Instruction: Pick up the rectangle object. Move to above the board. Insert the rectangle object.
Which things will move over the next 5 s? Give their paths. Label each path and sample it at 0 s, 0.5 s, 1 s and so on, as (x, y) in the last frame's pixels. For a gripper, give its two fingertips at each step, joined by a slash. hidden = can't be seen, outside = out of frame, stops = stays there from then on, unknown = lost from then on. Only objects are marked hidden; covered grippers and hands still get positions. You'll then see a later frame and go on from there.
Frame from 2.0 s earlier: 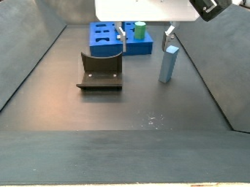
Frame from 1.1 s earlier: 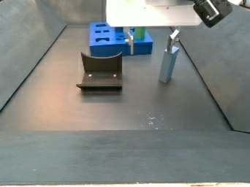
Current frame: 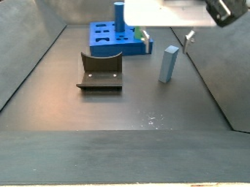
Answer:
light blue rectangular block: (169, 64) (169, 64) (171, 64) (173, 65) (173, 62) (173, 62) (177, 52) (181, 41) (186, 29) (192, 17) (198, 4)
robot gripper: (147, 53)/(184, 53) (154, 55)/(189, 58) (161, 60)/(184, 63) (167, 65)/(179, 67) (166, 63)/(178, 65) (167, 63)/(179, 65) (170, 52)/(183, 54) (173, 41)/(187, 43) (176, 33)/(191, 34) outside outside

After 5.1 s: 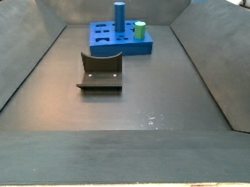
light blue rectangular block: (199, 1) hidden hidden hidden hidden (139, 3) hidden hidden hidden hidden hidden

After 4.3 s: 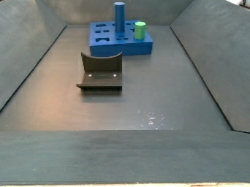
light blue rectangular block: hidden hidden hidden hidden hidden hidden hidden (89, 2) (92, 3) (95, 5) (97, 6)

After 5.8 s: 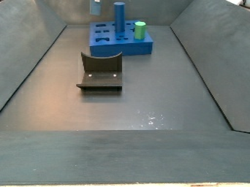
light blue rectangular block: (95, 7) (95, 7) (94, 7) (95, 7) (98, 8) (101, 10) (102, 12) (102, 12) (102, 13) (102, 13) (102, 15)
robot gripper: (97, 2)/(95, 0) (97, 2)/(95, 0) (96, 2)/(95, 0) (96, 3)/(96, 0) (99, 5)/(99, 2) (102, 11)/(101, 8) (104, 14)/(102, 11) (103, 14)/(102, 11) (103, 15)/(102, 12) (103, 15)/(102, 12) (103, 19)/(102, 16)

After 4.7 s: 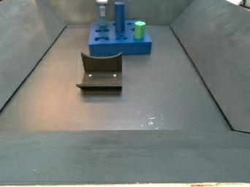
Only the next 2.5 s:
light blue rectangular block: (102, 13) (103, 17) stops
robot gripper: (103, 16)/(102, 13) (103, 21)/(103, 17) (104, 24)/(103, 21) stops

